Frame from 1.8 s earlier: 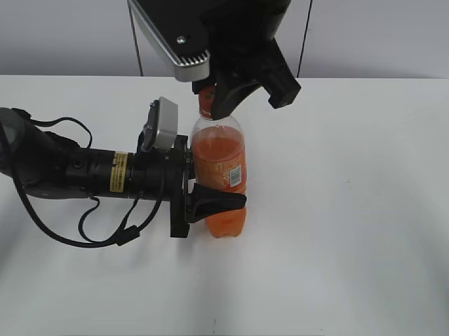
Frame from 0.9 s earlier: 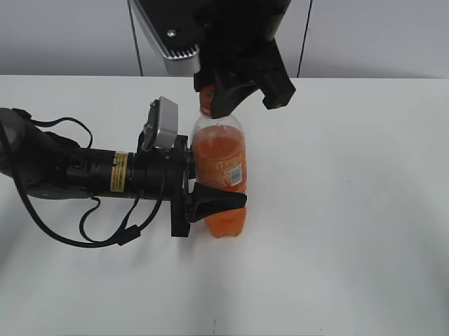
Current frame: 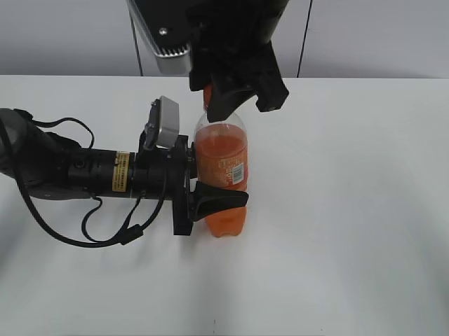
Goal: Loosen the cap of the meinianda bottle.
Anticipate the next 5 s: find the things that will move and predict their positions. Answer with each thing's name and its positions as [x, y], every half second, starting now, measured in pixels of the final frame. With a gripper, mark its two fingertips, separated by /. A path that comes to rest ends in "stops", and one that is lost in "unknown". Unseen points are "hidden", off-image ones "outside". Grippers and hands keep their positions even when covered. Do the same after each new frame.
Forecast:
robot's right gripper: [215, 117]/[199, 92] [208, 111]/[193, 85] [162, 61]/[167, 35] [174, 32]/[204, 26] [192, 52]/[226, 56] [203, 66]/[236, 69] [203, 77]/[235, 80] [203, 83]/[235, 85] [201, 88]/[232, 90] [206, 89]/[230, 91] [207, 94]/[227, 87]

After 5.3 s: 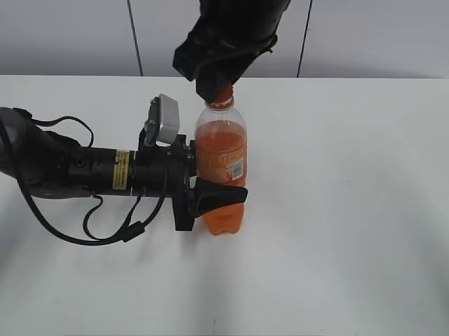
orange bottle cap: [219, 90] [219, 90] [218, 91] [218, 84] [221, 63] [315, 60] [399, 135] [395, 176] [387, 197] [377, 203] [374, 203]
robot's right gripper: [209, 97]/[223, 84] [212, 100]/[219, 83] [211, 102]/[214, 83] [207, 94]/[209, 75] [211, 69]/[218, 50] [305, 58]/[321, 51] [392, 134]/[409, 133] [385, 176]/[403, 176] [376, 201]/[392, 202] [370, 200]/[397, 202] [369, 196]/[400, 198]

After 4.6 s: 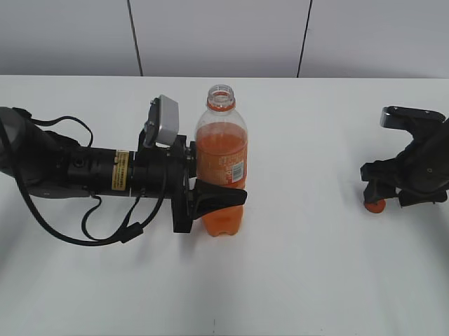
robot's left gripper: [240, 176]/[244, 197] [240, 176]/[244, 197] [239, 178]/[244, 204] [241, 164]/[245, 191] [243, 107]/[248, 140] [189, 13]/[208, 46] [13, 43]/[54, 57] outside/[10, 133] outside outside outside
robot's right gripper: [368, 200]/[398, 202] [373, 175]/[405, 178] [382, 148]/[414, 150] [384, 138]/[418, 141] [393, 116]/[428, 119] [413, 67]/outside [425, 73]/outside [444, 119]/outside outside outside outside

